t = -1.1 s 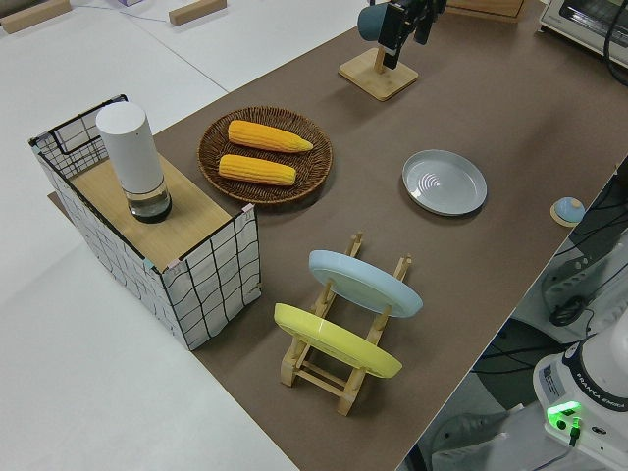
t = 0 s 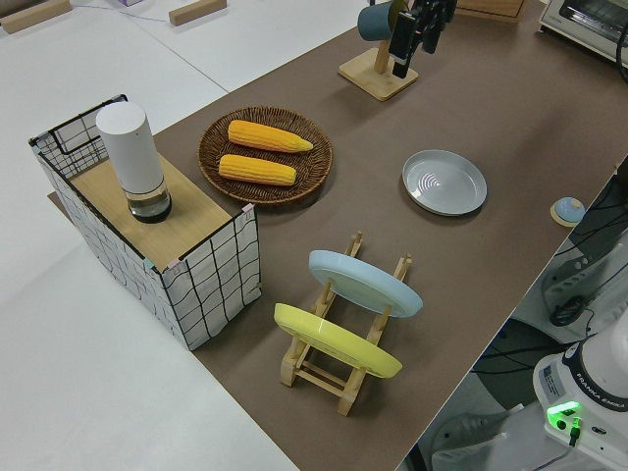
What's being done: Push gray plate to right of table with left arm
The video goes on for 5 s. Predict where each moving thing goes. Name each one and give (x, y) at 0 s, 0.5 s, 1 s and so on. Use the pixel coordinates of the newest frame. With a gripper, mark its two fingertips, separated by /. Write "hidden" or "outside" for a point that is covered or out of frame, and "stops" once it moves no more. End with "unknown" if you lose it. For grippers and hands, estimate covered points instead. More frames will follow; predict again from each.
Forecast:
gray plate: (444, 183) (444, 183) (444, 183) (444, 183) (444, 183) (444, 183) (443, 184) (447, 178) (461, 158) (483, 135) (500, 117)
black robot gripper: (399, 77)/(428, 52) (412, 127)/(438, 101) (414, 161)/(439, 134) (416, 194)/(439, 166) (418, 217)/(438, 191) (420, 215)/(434, 197) (422, 213)/(429, 202) (429, 205)/(432, 200) (448, 186)/(451, 181) (476, 162)/(479, 157) (497, 143)/(500, 137)

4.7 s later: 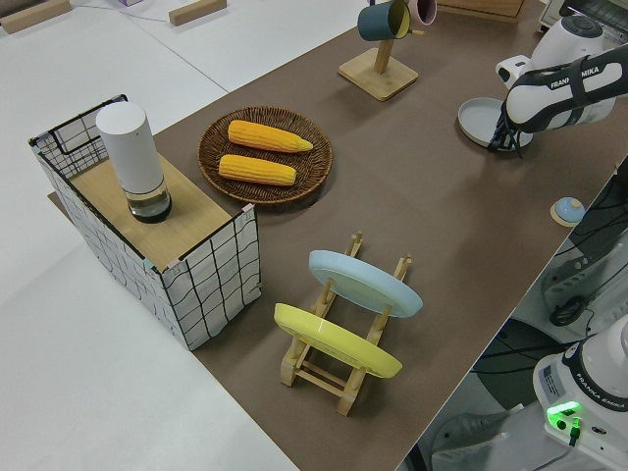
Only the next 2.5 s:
gray plate: (496, 124) (505, 111) stops
black robot gripper: (491, 150)/(494, 145) (503, 136)/(506, 130) (502, 135)/(505, 116) (488, 124)/(495, 100) (462, 111)/(477, 88) (429, 100)/(453, 80)

